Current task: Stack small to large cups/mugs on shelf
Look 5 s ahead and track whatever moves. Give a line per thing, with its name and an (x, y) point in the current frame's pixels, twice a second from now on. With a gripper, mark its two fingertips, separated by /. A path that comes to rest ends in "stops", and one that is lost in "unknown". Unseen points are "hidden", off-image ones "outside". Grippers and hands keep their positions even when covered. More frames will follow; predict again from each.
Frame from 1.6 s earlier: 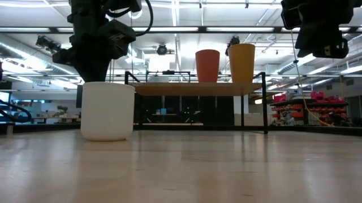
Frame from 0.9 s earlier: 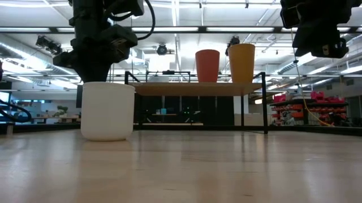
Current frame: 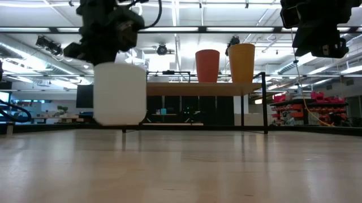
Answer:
white cup: (120, 94) (141, 73) (163, 53) (165, 56) (164, 65) (165, 68) stops
robot's left gripper: (107, 82)/(107, 82) (128, 34)/(128, 34) (147, 40)/(147, 40) (153, 52)/(153, 52) (155, 57)/(155, 57) (154, 60)/(154, 60) (155, 62)/(155, 62) (154, 61)/(157, 60) (152, 44)/(155, 43) (145, 8)/(147, 6) outside
robot's right gripper: (295, 48)/(298, 56) (295, 48)/(298, 56) (295, 48)/(298, 56) (296, 48)/(299, 56) (297, 48)/(299, 55) (297, 48)/(299, 55) (296, 48)/(299, 55) (296, 48)/(299, 55) (296, 48)/(298, 56) (297, 47)/(299, 55) (291, 5)/(291, 16)

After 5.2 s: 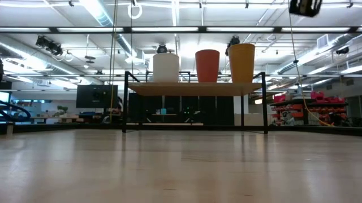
robot's left gripper: outside (115, 8)/(116, 7) (112, 17)/(112, 17) (113, 22)/(113, 22) outside outside outside (81, 9)/(81, 7) outside outside outside

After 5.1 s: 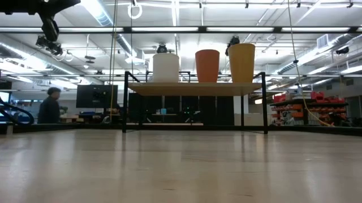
robot's left gripper: outside outside outside outside outside outside (75, 5)/(74, 4) (72, 15)/(71, 13) (73, 28)/(71, 26) (72, 37)/(70, 35) (72, 36)/(70, 35)
robot's right gripper: outside outside outside outside outside outside outside outside outside/(336, 8) (352, 13)/(336, 21) (352, 13)/(336, 21)

